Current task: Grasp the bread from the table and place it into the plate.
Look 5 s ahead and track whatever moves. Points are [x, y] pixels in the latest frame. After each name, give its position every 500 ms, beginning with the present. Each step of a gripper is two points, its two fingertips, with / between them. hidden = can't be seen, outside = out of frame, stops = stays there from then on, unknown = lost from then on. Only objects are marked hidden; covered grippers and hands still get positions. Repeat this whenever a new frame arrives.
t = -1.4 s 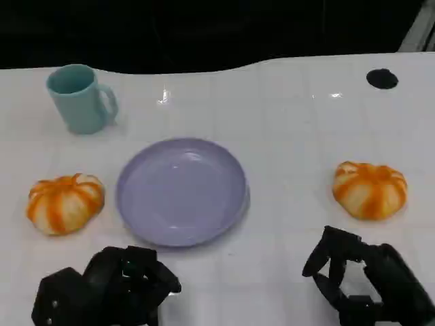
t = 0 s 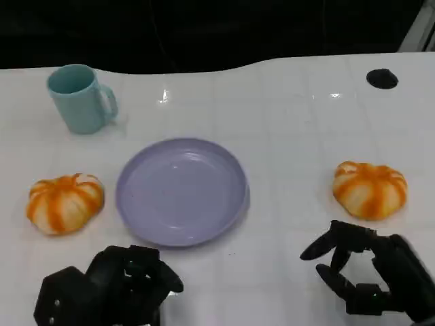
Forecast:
orange striped bread roll: [370, 190] [370, 190] [370, 190] [370, 190] [370, 190] [370, 190] [366, 189] [368, 185] [353, 172] [306, 158] [239, 156]
right gripper: [317, 266]/[302, 257] [337, 245]/[316, 206] [352, 236]/[330, 173] [359, 233]/[338, 165] [363, 229]/[340, 164] [366, 224]/[343, 162] [361, 217]/[341, 175] [362, 218]/[347, 181] [349, 206]/[335, 171] [304, 192]/[290, 158] [239, 190]/[223, 156]

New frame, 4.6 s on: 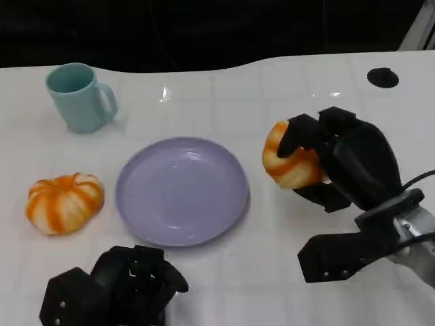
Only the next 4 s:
orange striped bread roll: [296, 155] [231, 157] [199, 163] [185, 177] [174, 197] stops
right gripper: [294, 190]/[280, 156] [232, 190]/[215, 157] [202, 196]/[180, 162] [192, 202]/[161, 155] [182, 199]/[154, 136] [203, 209]/[179, 138] [239, 215]/[220, 180] [292, 230]/[273, 236] [323, 260]/[304, 265]

